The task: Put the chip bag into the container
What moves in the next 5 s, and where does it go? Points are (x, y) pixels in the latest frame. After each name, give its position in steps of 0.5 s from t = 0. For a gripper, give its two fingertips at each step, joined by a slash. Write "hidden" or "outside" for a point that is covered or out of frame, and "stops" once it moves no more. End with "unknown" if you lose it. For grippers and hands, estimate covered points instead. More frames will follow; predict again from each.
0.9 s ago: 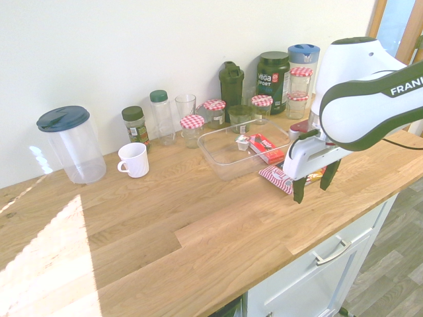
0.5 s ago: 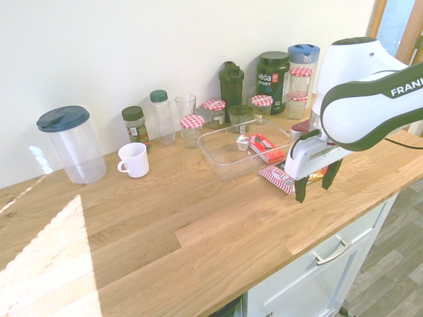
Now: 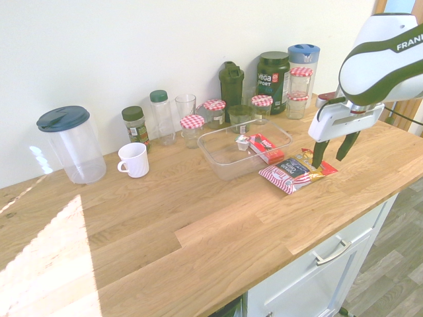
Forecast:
potato chip bag: (297, 171) (296, 171) (295, 172) (293, 172) (293, 172) (295, 169) (301, 155) (279, 124) (259, 119) (255, 129) (251, 138)
robot gripper: (315, 167)/(339, 160) (307, 168)/(329, 161) (301, 169)/(321, 162) (302, 168)/(318, 161) (306, 168)/(317, 162) (309, 164)/(315, 160) (313, 143)/(318, 140) (287, 106)/(293, 102) (263, 104)/(269, 102) (261, 116)/(268, 113) (260, 128)/(268, 124)

